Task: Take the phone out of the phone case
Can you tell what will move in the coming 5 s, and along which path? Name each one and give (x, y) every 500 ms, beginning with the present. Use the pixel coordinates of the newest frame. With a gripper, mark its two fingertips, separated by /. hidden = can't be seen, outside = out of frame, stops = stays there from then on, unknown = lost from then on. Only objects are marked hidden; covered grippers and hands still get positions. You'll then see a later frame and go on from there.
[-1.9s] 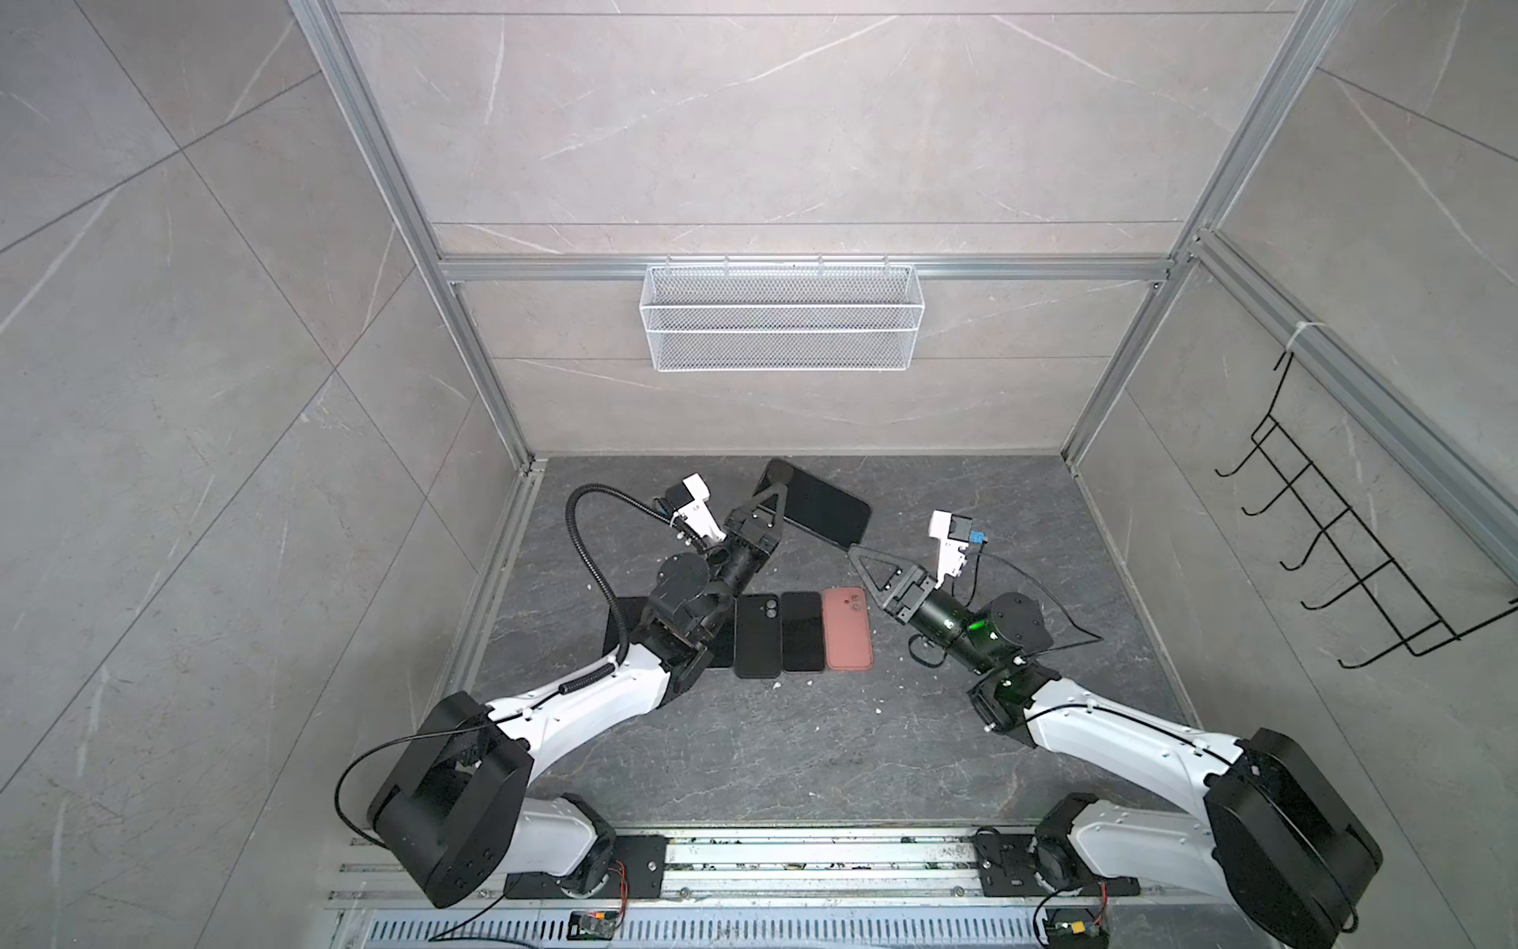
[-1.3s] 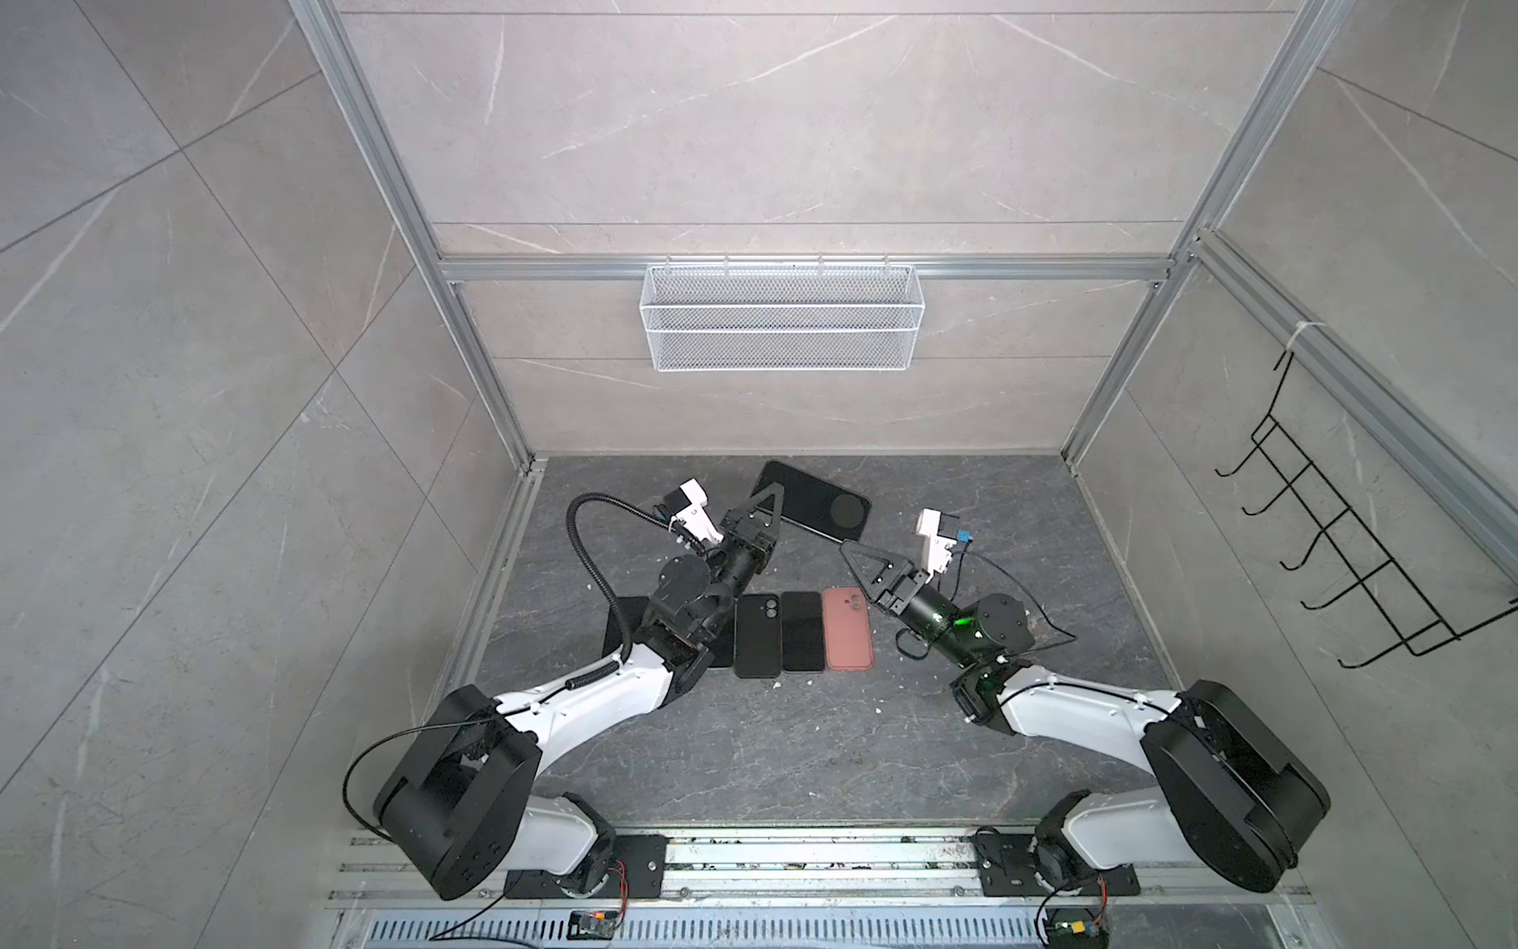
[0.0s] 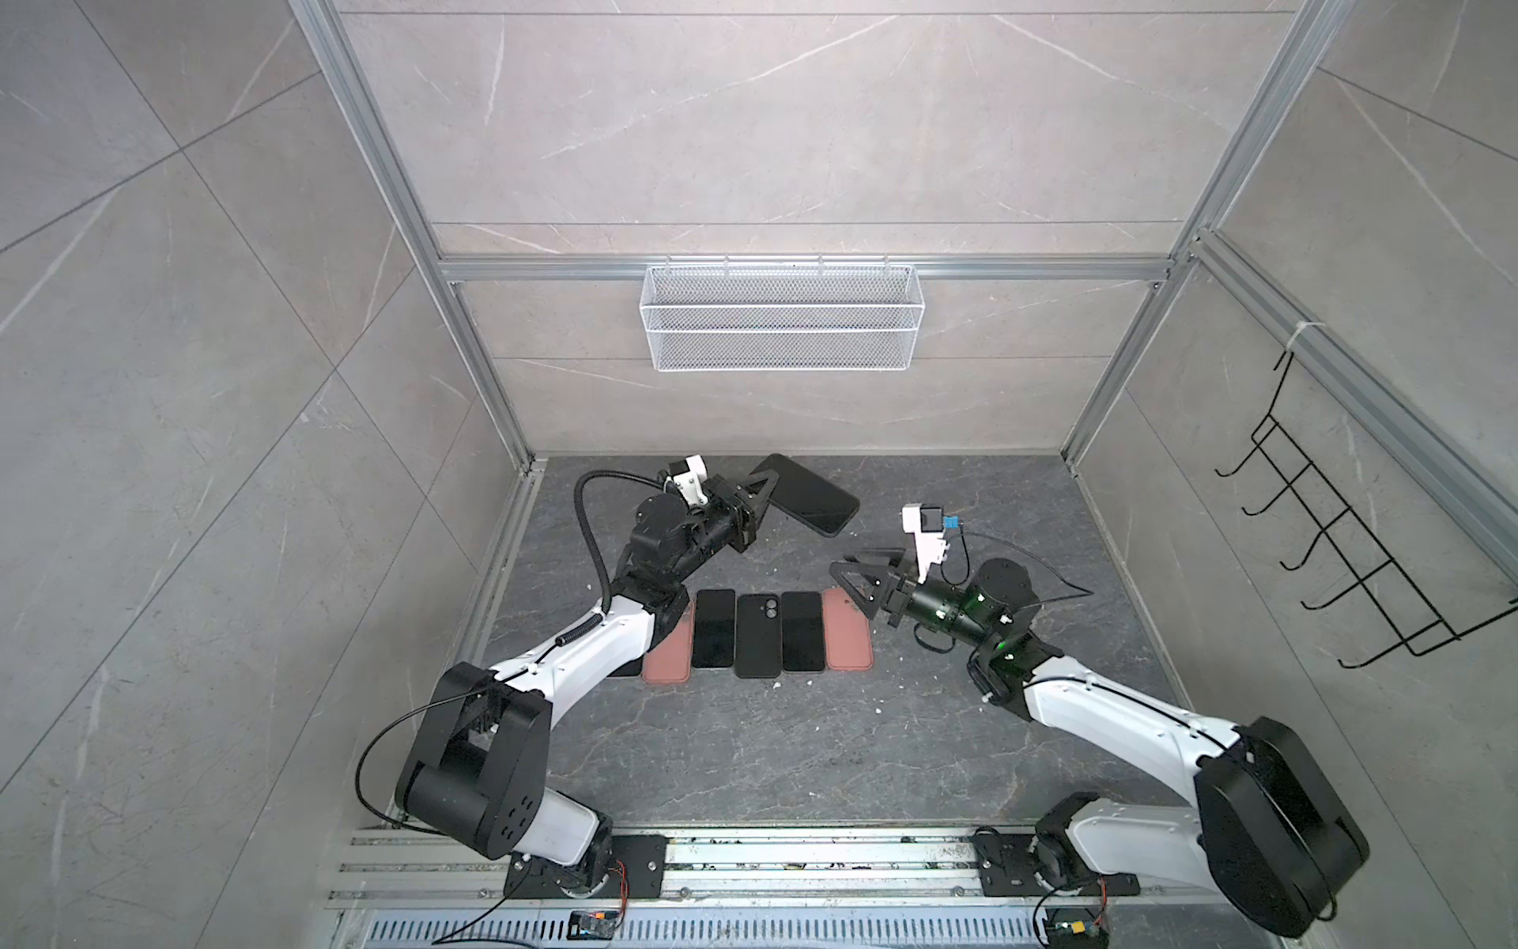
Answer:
black phone: (804, 493) (805, 494) (807, 492) (810, 493) (778, 489) (778, 526) (779, 555) (785, 553) stops
black phone case: (804, 493) (805, 494) (807, 492) (810, 493) (778, 489) (778, 526) (779, 555) (785, 553) stops
robot's left gripper: (776, 479)/(775, 475) (781, 481)/(781, 477) (778, 480)/(778, 476) (793, 481)/(793, 476) (763, 461)/(766, 459) (774, 518)/(775, 520) (783, 518)/(785, 519) stops
robot's right gripper: (832, 567)/(844, 553) (831, 537)/(832, 536) (827, 536)/(827, 536) (830, 536)/(830, 536) (859, 568)/(875, 544) (816, 635)/(815, 606) (802, 640)/(799, 620) (804, 634)/(802, 618) (812, 626)/(811, 609) stops

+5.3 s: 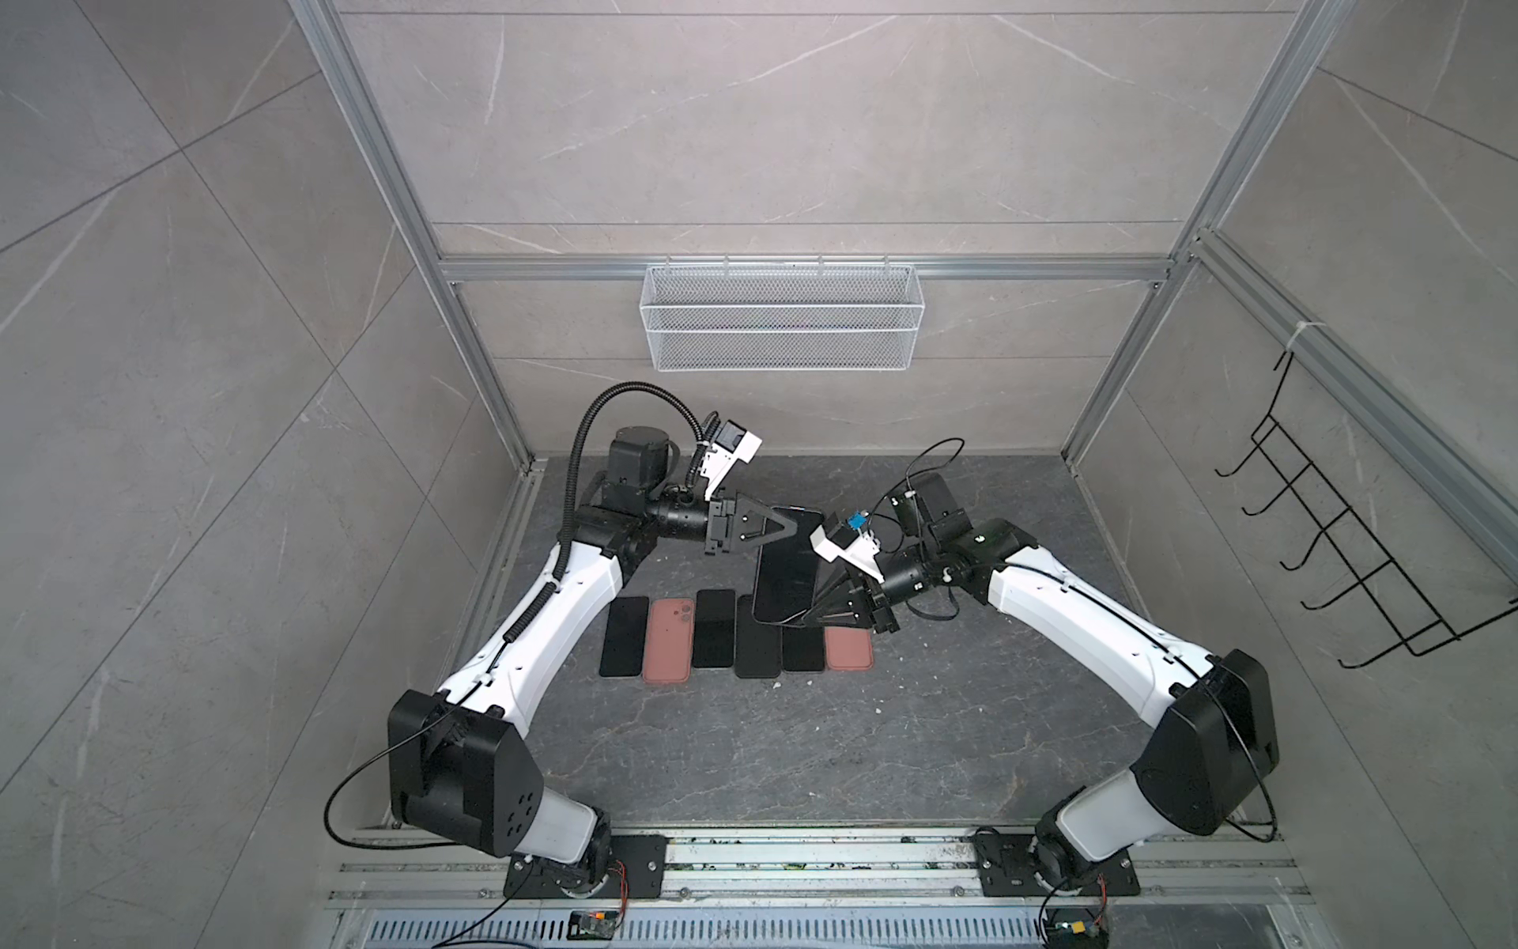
black phone: (790, 565) (792, 566) (801, 549) (802, 535) (801, 526) (801, 525) (811, 527) (832, 553) (911, 622) (911, 634) (913, 636)
black phone case: (790, 565) (792, 566) (801, 549) (802, 535) (801, 526) (801, 525) (811, 527) (832, 553) (911, 622) (911, 634) (915, 636)
robot's left gripper: (793, 525)/(793, 526) (815, 517)/(816, 516) (814, 505)/(814, 503) (803, 478)/(803, 475) (804, 483)/(804, 479) (802, 481)/(802, 478) (814, 484)/(814, 481) (836, 517)/(839, 508) (867, 558)/(884, 538) (896, 614)/(930, 624) (890, 642)/(916, 658)
robot's right gripper: (805, 623)/(804, 617) (792, 613)/(791, 608) (824, 595)/(828, 583) (817, 600)/(823, 589) (818, 592)/(823, 582) (819, 585)/(823, 577) (828, 567)/(829, 563) (848, 580)/(849, 581) (914, 633)/(914, 633) (917, 648)/(918, 648) (914, 647)/(915, 647)

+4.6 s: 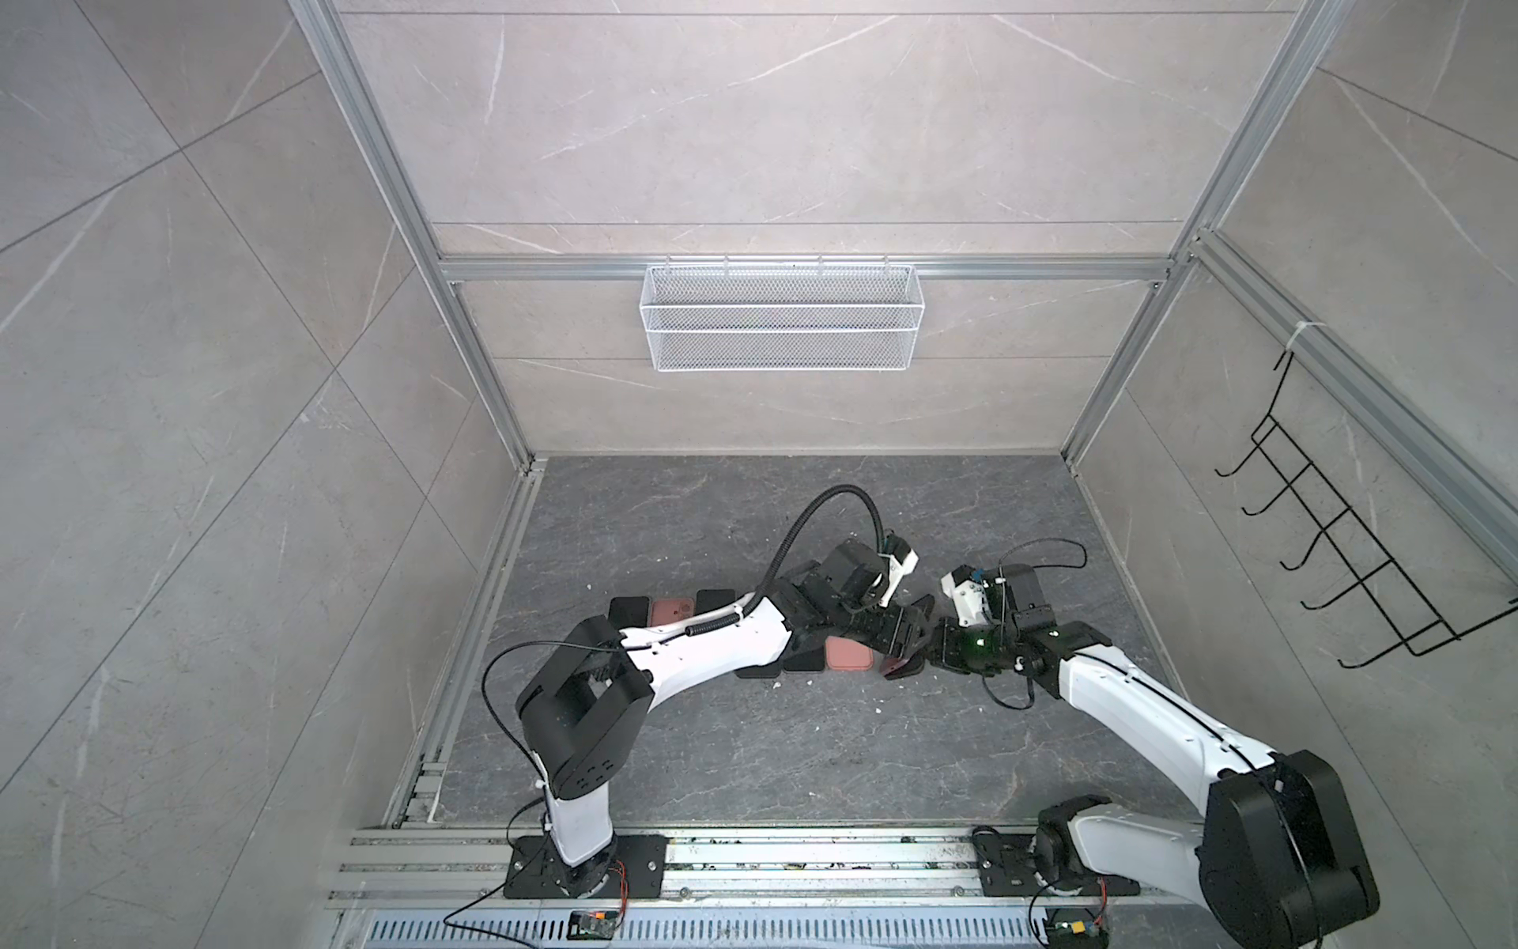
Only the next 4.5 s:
black phone: (911, 636) (914, 636) (924, 634) (945, 630) (944, 633) (910, 631) (906, 635) (898, 635) (883, 629) (882, 629)
black phone case: (911, 636) (915, 636) (927, 634) (950, 630) (955, 633) (949, 634) (954, 635) (950, 632) (927, 629) (925, 629)
robot's left gripper: (897, 622)/(930, 635) (890, 643)/(916, 659) (892, 650)/(896, 652) (893, 637)/(897, 640) (896, 641)/(900, 644) (906, 646)/(914, 654) (899, 640)/(928, 662) (780, 568)/(825, 575) (682, 558)/(740, 559) (596, 583)/(663, 572)
robot's right gripper: (916, 647)/(917, 647) (913, 647)/(914, 647) (916, 649)/(917, 650) (963, 649)/(964, 650) (971, 652)/(971, 652) (972, 659)/(973, 659) (974, 661)/(975, 662) (987, 649)/(988, 649) (945, 652)/(946, 652) (955, 605)/(1010, 615)

